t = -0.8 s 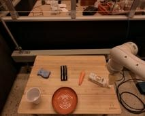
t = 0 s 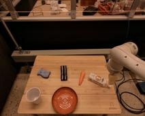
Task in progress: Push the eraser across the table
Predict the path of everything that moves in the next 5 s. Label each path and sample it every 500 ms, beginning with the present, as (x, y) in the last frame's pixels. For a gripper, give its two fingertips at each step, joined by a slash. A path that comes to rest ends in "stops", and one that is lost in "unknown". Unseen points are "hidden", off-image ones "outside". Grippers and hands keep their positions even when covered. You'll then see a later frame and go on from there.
robot's right gripper: (112, 83)/(107, 67) (112, 83)/(107, 67) (108, 82)/(104, 66) (101, 80)/(97, 64) (93, 78)/(90, 63) (89, 78)/(85, 63) (87, 79)/(83, 64) (84, 79)/(80, 64) (81, 79)/(78, 65) (79, 77)/(77, 67) (76, 74)/(76, 71)

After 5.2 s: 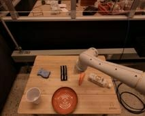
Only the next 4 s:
black and white striped eraser: (64, 73) (64, 73) (64, 73) (64, 73) (64, 73) (64, 73) (63, 73) (61, 72) (58, 72)
robot's right gripper: (76, 73)/(76, 72) (75, 73)/(75, 72) (74, 74)/(74, 73) (73, 74)/(73, 73) (72, 74)/(72, 73) (69, 74)/(69, 73) (67, 73)/(67, 72) (64, 73)/(64, 72) (60, 73)/(60, 72)

